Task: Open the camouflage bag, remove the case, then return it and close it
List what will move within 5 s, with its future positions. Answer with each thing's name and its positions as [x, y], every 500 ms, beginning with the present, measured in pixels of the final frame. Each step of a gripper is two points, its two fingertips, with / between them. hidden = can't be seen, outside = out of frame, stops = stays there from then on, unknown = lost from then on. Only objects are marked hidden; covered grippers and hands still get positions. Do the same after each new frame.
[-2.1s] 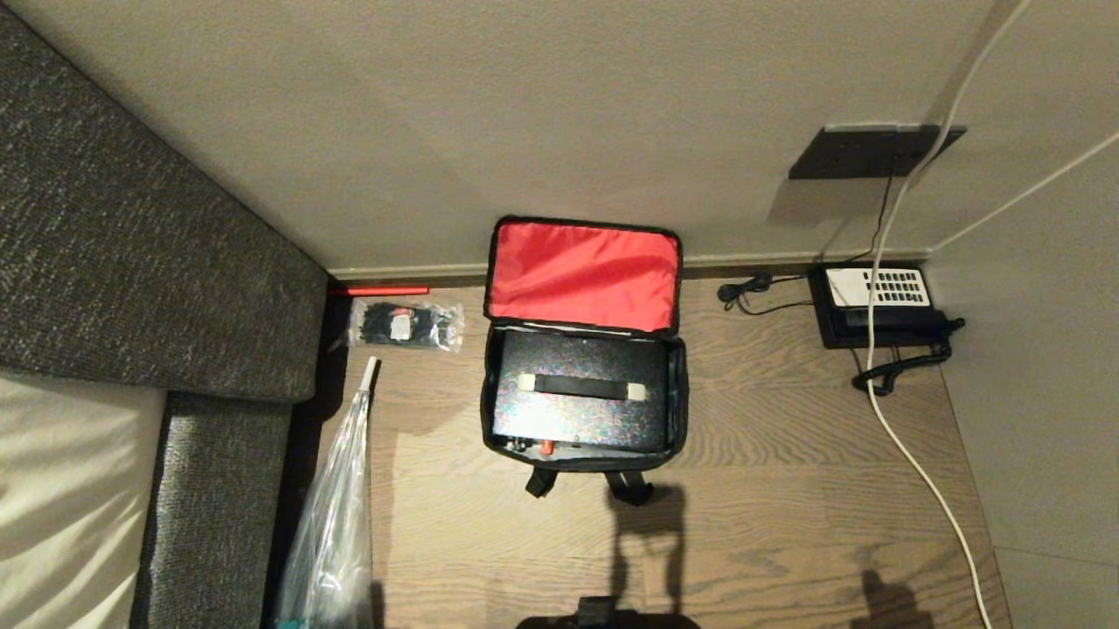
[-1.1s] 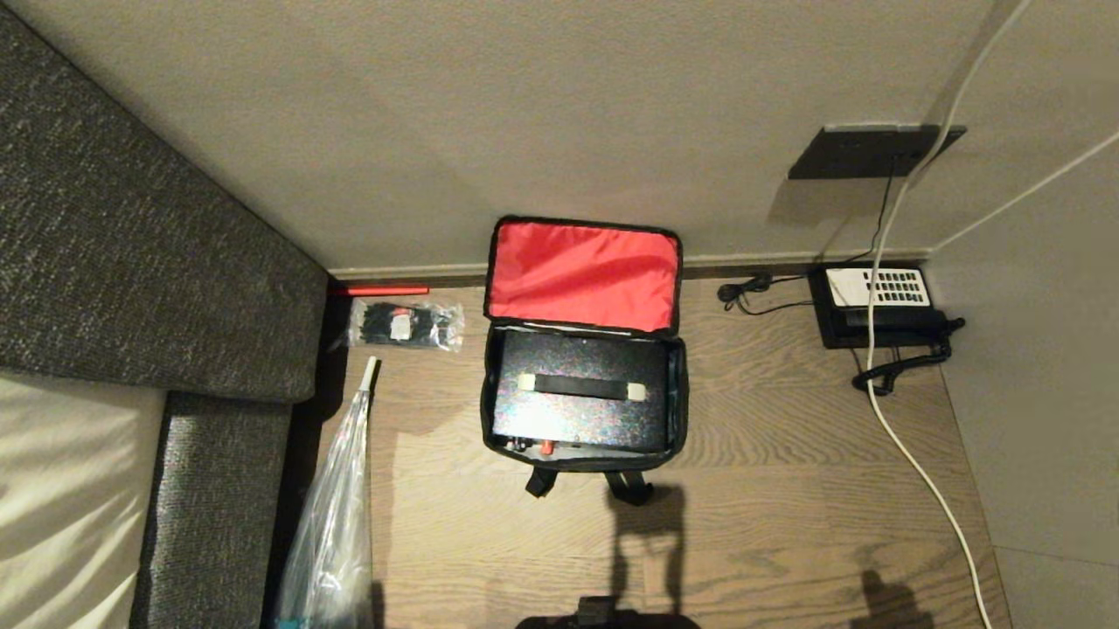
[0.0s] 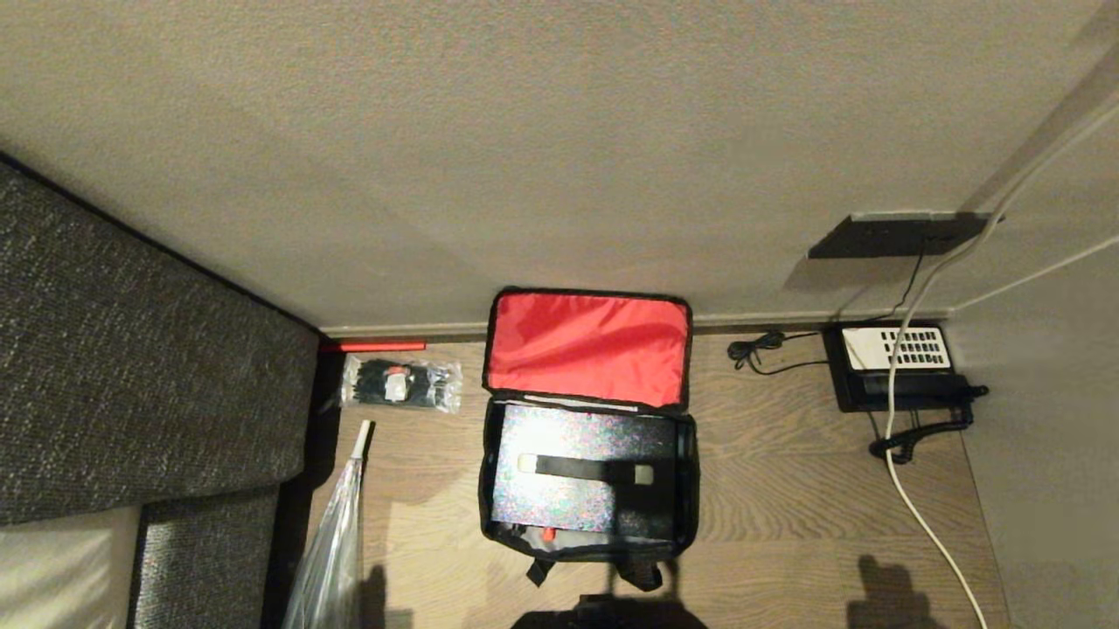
robot's right gripper: outside outside outside outside outside [916, 407]/[917, 408] [774, 328]/[793, 341] [731, 310]/[760, 326] [691, 329]/[729, 336] [661, 320]/[703, 328] [660, 312]/[687, 320]

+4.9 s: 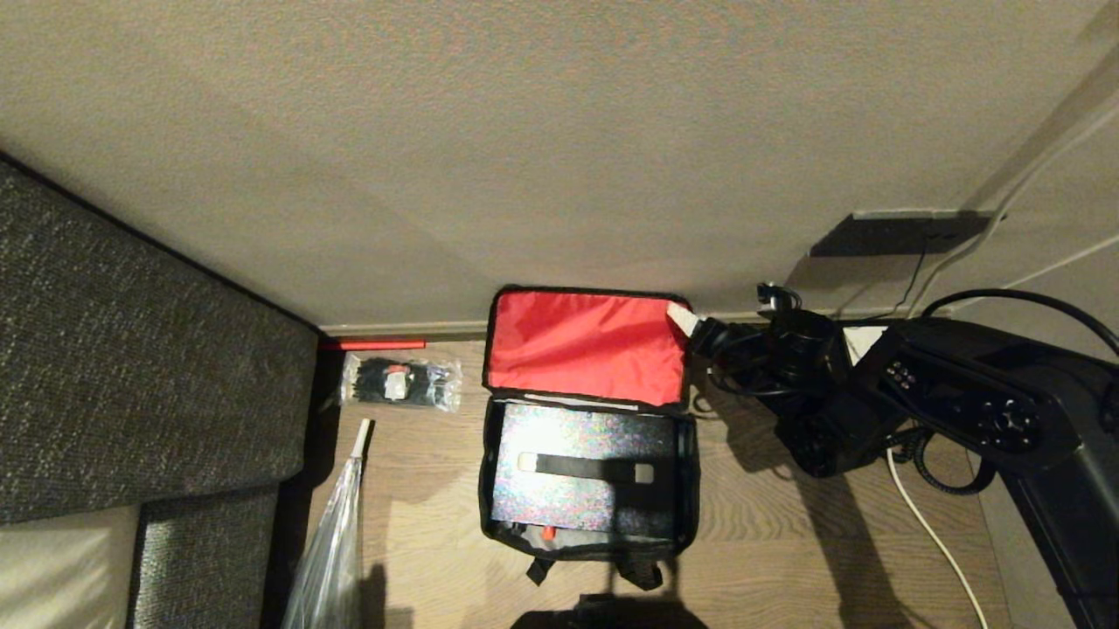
robot's right gripper: [660, 310]/[690, 320] [670, 318]/[671, 318] [677, 322]/[678, 322] [688, 329]/[689, 329] [685, 347]/[689, 347] [665, 336]/[694, 336] [652, 333]/[690, 334] [645, 323]/[679, 334] [648, 327]/[666, 334] [659, 327]/[660, 328] [663, 358]/[665, 358]

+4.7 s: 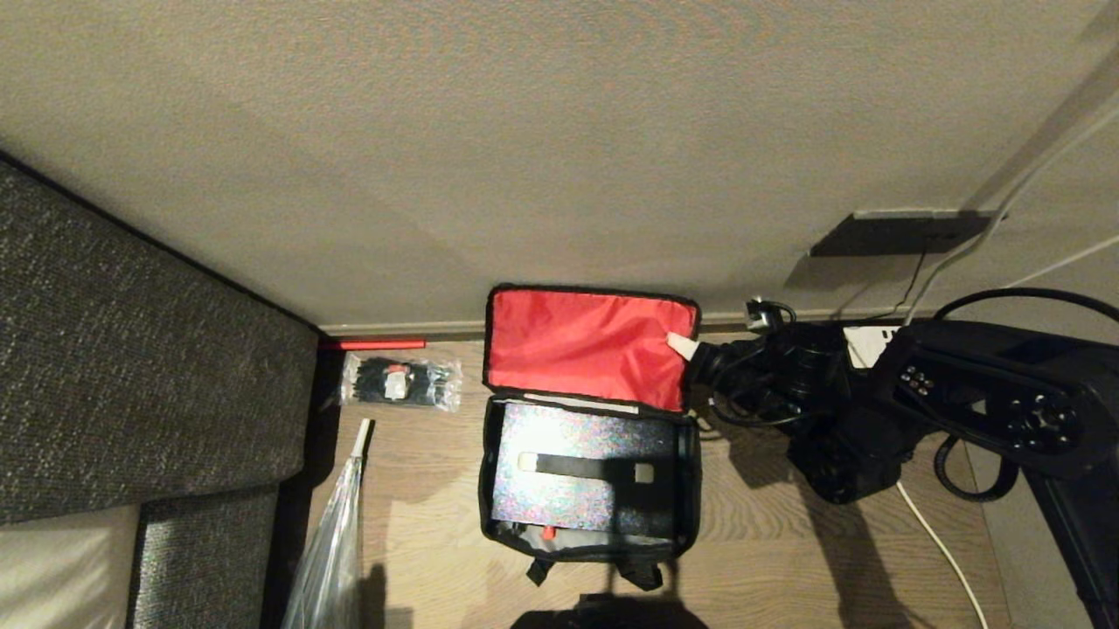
camouflage bag with red-lined lid: [589, 428] [590, 430] [591, 439] [590, 452] [587, 465] stops
robot's right gripper: [660, 340]/[661, 341] [664, 365]/[666, 365] [667, 383]/[668, 382] [672, 414]/[673, 412] [673, 430]/[677, 424] [667, 476]/[685, 443] [693, 546]/[709, 490] [745, 465]/[757, 435] [790, 451]/[791, 450] [899, 500]/[900, 499] [1009, 612]/[1011, 611]

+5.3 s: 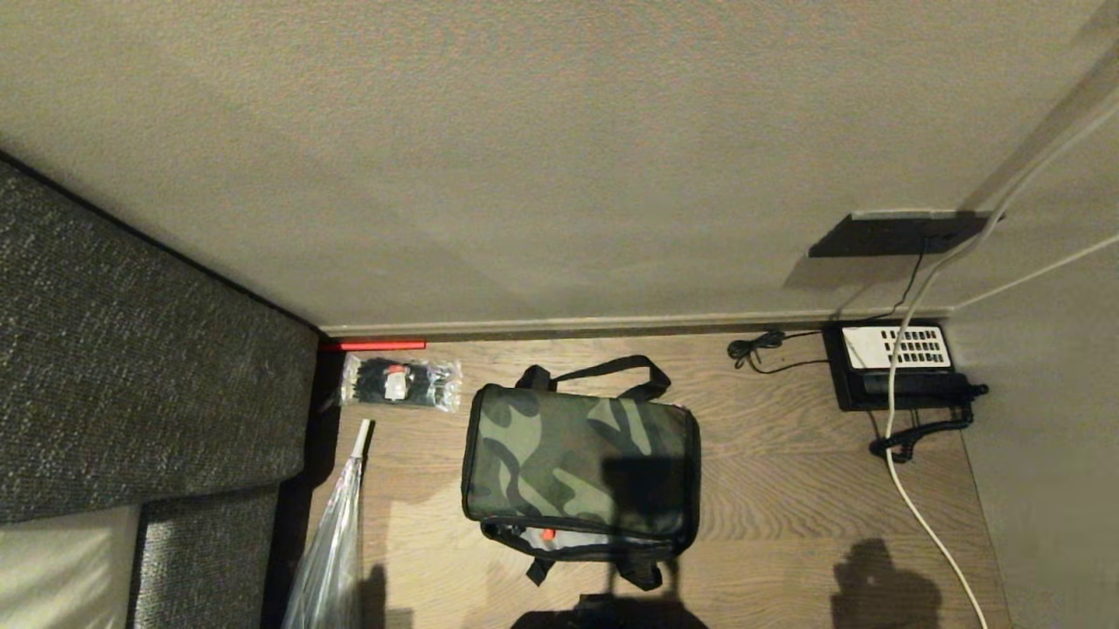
camouflage bag with red-lined lid: [582, 470] [582, 470] [582, 470] [582, 470] [582, 473] [582, 485] [582, 502] [582, 520] [582, 540] [582, 560] [582, 580]

